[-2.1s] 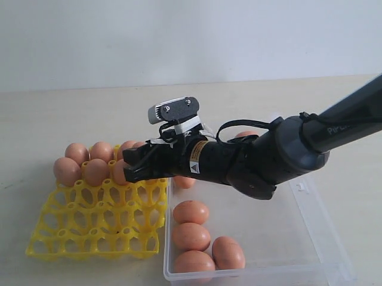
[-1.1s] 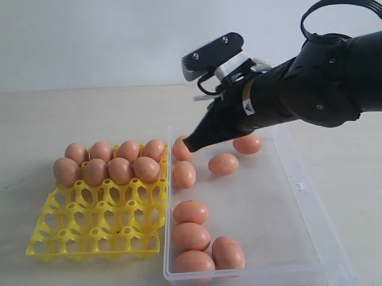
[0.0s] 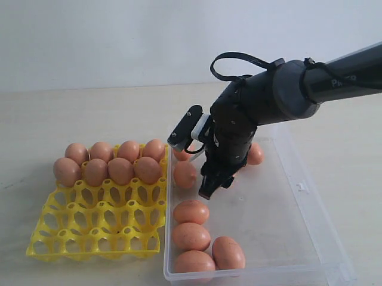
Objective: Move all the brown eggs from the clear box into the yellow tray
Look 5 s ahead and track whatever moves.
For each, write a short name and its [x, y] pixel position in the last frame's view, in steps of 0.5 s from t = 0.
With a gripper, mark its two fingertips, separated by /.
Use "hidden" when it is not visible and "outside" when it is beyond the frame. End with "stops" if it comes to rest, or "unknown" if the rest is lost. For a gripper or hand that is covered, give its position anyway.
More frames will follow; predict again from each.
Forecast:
brown egg: hidden hidden [88, 120] [61, 158] [49, 173] [51, 182] [58, 189] [59, 191] [60, 193] stops
brown egg: [252, 154] [238, 159] [214, 170] [207, 173] [207, 173] [207, 173] [207, 173] [207, 173] [207, 173] [207, 173] [211, 171]
robot's right gripper: [216, 183]/[229, 161] [165, 129]/[184, 109] [66, 137]/[91, 118] [46, 180]/[66, 159] [32, 186]/[51, 165] [37, 193]/[56, 172] [38, 190]/[60, 167] [116, 92]/[123, 89] [209, 140]/[222, 133] [191, 165]/[213, 158] [195, 172]/[219, 164]

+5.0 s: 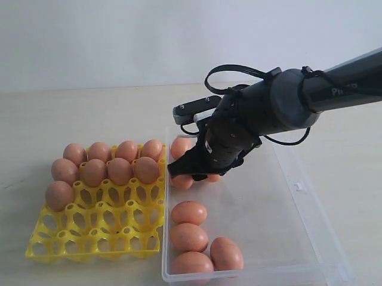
brown egg: [211, 171] hidden hidden hidden hidden [87, 195] stops
brown egg: [189, 213] [189, 213] [189, 213] [189, 213] [189, 213] [189, 213] [189, 213] [189, 213] [189, 215] [143, 176] [106, 145]
robot's right gripper: [195, 172]/[219, 164] [167, 130]/[191, 119] [69, 170]/[89, 154] [60, 173]/[81, 161] [54, 174]/[79, 163] [110, 99]/[133, 91] [198, 176]/[217, 161] [194, 211]/[217, 186] [175, 220]/[195, 193] [189, 210]/[203, 186] [97, 168]/[118, 152]

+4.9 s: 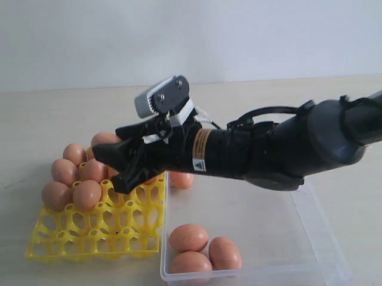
brown egg: [106, 145] hidden hidden [118, 191] stops
brown egg: [189, 238] [189, 238] [189, 238] [189, 238] [189, 238] [189, 238] [189, 238] [190, 239] hidden hidden [131, 164]
robot's right gripper: [95, 152]/[117, 134] [93, 179]/[114, 165] [88, 176]/[109, 167] [83, 170]/[108, 160] [191, 103]/[212, 94] [206, 215]/[223, 196] [186, 244]/[205, 217] [178, 250]/[196, 224] [187, 245]/[201, 220] [142, 138]/[166, 123] [120, 170]/[142, 156]

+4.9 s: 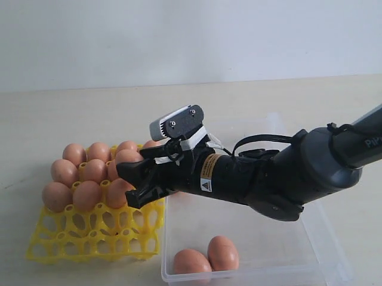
brown egg: [130, 162] [133, 169] [141, 184] [146, 193] stops
brown egg: [223, 253] [223, 253] [223, 253] [223, 253] [223, 253] [224, 255] [229, 224] [137, 173] [44, 182] [26, 202] [32, 199]
robot's right gripper: [119, 169]/[141, 154] [123, 173]/[145, 161] [119, 168]/[149, 155] [225, 187]/[259, 174] [213, 243]/[247, 231] [206, 253]/[239, 240] [208, 254]/[234, 241] [137, 129]/[163, 116] [19, 189]/[44, 172] [4, 203]/[29, 191] [14, 201]/[39, 193]

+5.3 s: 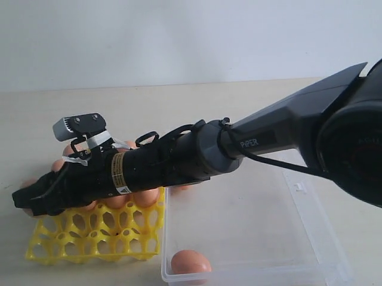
brown egg: [35, 197] [42, 198] [53, 222] stops
brown egg: [191, 266] [191, 266] [191, 266] [191, 266] hidden hidden hidden [92, 151] [66, 190] [72, 207] [73, 197]
robot's right gripper: [15, 199]/[39, 187] [18, 197]/[44, 181] [13, 176]/[45, 159] [174, 161]/[203, 142] [188, 265]/[210, 234] [182, 281]/[202, 250] [191, 246]/[207, 221] [57, 158]/[86, 141] [48, 199]/[75, 183] [56, 214]/[83, 198] [57, 209]/[84, 194]

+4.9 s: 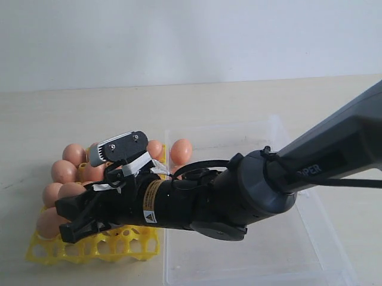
brown egg: [73, 197] hidden [81, 223] stops
brown egg: [182, 179] [182, 179] [182, 179] [183, 180] [186, 181] [190, 180] [161, 167] [108, 167] [105, 198] [111, 220] [111, 220]
robot's right gripper: [58, 207]/[85, 192] [54, 214]/[88, 194] [164, 171]/[195, 155] [177, 160]/[206, 152] [173, 167]/[202, 159] [172, 188]/[199, 180] [182, 154]/[206, 145] [81, 182]/[108, 167] [79, 204]/[105, 192] [75, 202]/[104, 189] [169, 138]/[199, 135]

